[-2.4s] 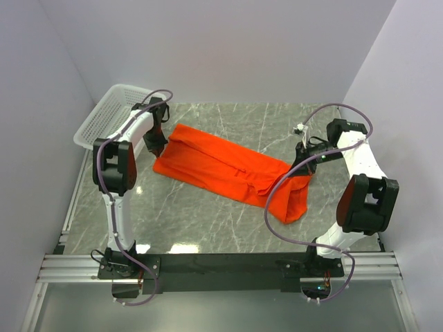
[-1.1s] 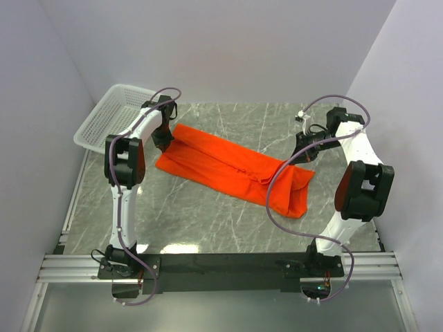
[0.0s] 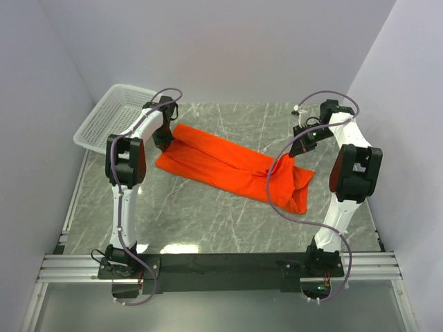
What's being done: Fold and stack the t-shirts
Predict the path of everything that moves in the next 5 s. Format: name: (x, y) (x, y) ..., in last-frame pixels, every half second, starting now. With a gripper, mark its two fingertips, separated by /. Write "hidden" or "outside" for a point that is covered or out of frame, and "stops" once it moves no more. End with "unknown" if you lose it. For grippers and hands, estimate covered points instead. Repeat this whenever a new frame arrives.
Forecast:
robot's left gripper: (164, 152)/(164, 152) (164, 151)/(164, 151) (164, 152)/(164, 152) (164, 152)/(164, 152) (162, 151)/(168, 149) (161, 145)/(171, 141) (159, 170)/(167, 167) (161, 170)/(167, 167) (163, 167)/(163, 167) (162, 167)/(162, 167) (159, 167)/(163, 165)
robot's right gripper: (289, 156)/(289, 156) (288, 161)/(288, 161) (291, 156)/(297, 155) (295, 208)/(300, 201) (295, 210)/(300, 203) (294, 208)/(299, 202) (292, 208)/(296, 203) (292, 207)/(296, 203) (294, 207)/(294, 207) (303, 214)/(303, 214) (307, 209)/(310, 206)

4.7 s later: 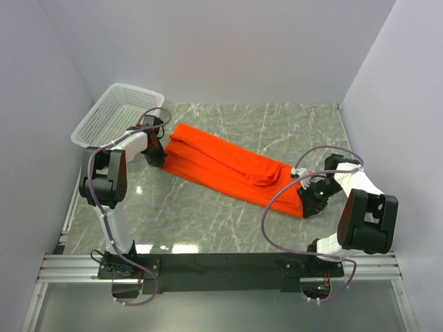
orange t-shirt: (235, 171) (235, 172) (235, 172) (235, 172) (235, 172) (235, 171) (237, 168) (246, 161) (252, 157) stops
robot's left gripper: (162, 166)/(162, 166) (158, 163)/(166, 159) (153, 152)/(164, 145) (149, 159)/(161, 152) (149, 168)/(161, 162) (149, 166)/(161, 159) (149, 166)/(160, 159) (163, 143)/(175, 139) (178, 132)/(189, 130) (176, 141)/(183, 140) (180, 143)/(180, 143)
robot's right gripper: (304, 216)/(305, 215) (297, 191)/(298, 190) (264, 180)/(264, 180) (266, 156)/(267, 155) (304, 170)/(315, 170) (304, 176)/(313, 178) (310, 167)/(310, 167) (313, 135)/(324, 136) (302, 150)/(314, 146) (290, 166)/(299, 161) (289, 165)/(299, 161)

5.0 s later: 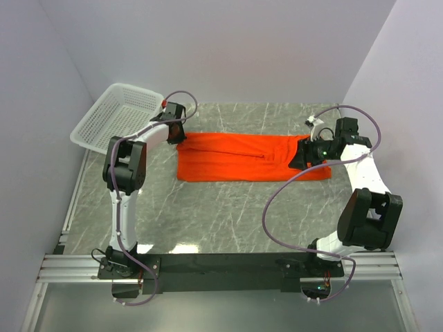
orange t-shirt: (252, 158) (245, 166) (240, 169) (240, 169) (240, 169) (240, 171) (241, 179) stops
robot's left gripper: (180, 142)/(180, 142) (169, 178)/(169, 178) (158, 183)/(166, 179) (143, 161)/(158, 152) (118, 162)/(135, 151) (116, 163)/(133, 153) (142, 153)/(158, 147) (189, 147)/(201, 146) (230, 149)/(240, 150) (237, 148)/(245, 149) (245, 151)/(247, 151)
robot's right gripper: (289, 165)/(299, 161) (286, 168)/(295, 163) (273, 179)/(281, 173) (224, 216)/(217, 200) (185, 216)/(181, 203) (183, 211)/(183, 211) (218, 236)/(218, 236) (223, 216)/(222, 206) (285, 172)/(292, 168) (290, 176)/(297, 174) (291, 175)/(298, 173)

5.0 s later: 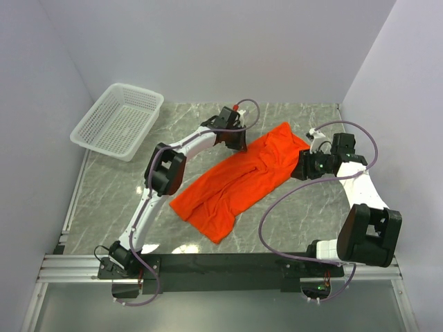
orange t-shirt: (241, 182) (239, 178) (218, 165) (214, 165) (214, 165) (214, 165) (214, 165) (216, 168) (221, 175) (224, 178) (224, 178)
robot's left gripper: (245, 151)/(247, 151) (240, 145)/(240, 145) (203, 137)/(203, 137) (192, 137)/(204, 133) (175, 150)/(189, 146) (165, 189)/(179, 181) (159, 196)/(172, 188) (161, 202)/(173, 193) (175, 213)/(186, 205) (185, 206)/(198, 199) (186, 152)/(197, 147)
robot's right gripper: (291, 175)/(298, 173) (292, 174)/(299, 172) (292, 177)/(299, 176) (266, 144)/(273, 145) (244, 194)/(247, 188) (237, 227)/(231, 217) (231, 227)/(227, 220) (231, 227)/(231, 227) (249, 237)/(249, 237) (260, 236)/(256, 226) (259, 147)/(265, 144)

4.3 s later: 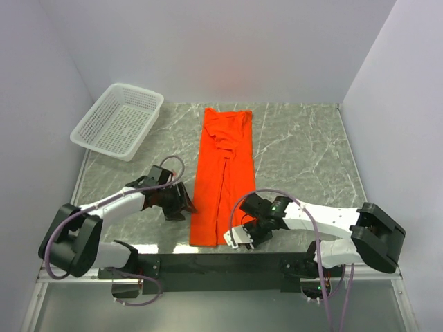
robot's left gripper: (184, 217)/(196, 211) (183, 183)/(197, 177) (194, 128)/(203, 123) (196, 123)/(203, 117) (205, 121)/(208, 118) (203, 120)/(203, 120) (188, 119)/(191, 116) (185, 105)/(195, 101) (191, 159)/(204, 180) (204, 208)/(204, 232) (204, 224)/(201, 242)
robot's right gripper: (256, 241)/(253, 236) (256, 190)/(258, 180) (257, 139)/(264, 140) (258, 139)/(264, 141) (261, 140)/(267, 141) (263, 140)/(269, 142) (264, 140)/(270, 141) (264, 158)/(268, 152) (265, 203)/(260, 182) (265, 226)/(259, 206) (264, 224)/(259, 204)

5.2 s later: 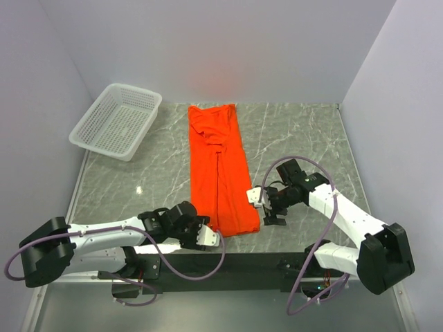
orange t-shirt: (220, 174) (220, 174) (220, 174) (220, 174) (220, 170) (219, 162) (219, 153) (218, 149) stops
robot's left gripper: (203, 227)/(201, 243) (204, 232)/(204, 232) (204, 233)/(204, 233) (203, 234)/(203, 234) (204, 239)/(204, 239) (209, 210)/(209, 210) (207, 156)/(207, 156) (204, 147)/(204, 147) (203, 144)/(203, 144) (201, 143)/(201, 143) (200, 143)/(200, 143)
robot's right gripper: (264, 225)/(259, 205) (262, 229)/(253, 210) (255, 236)/(246, 220) (249, 232)/(246, 226) (248, 229)/(248, 229) (245, 203)/(245, 203) (238, 163)/(238, 163) (233, 150)/(233, 150) (232, 146)/(232, 146) (232, 146)/(232, 146) (230, 143)/(230, 143)

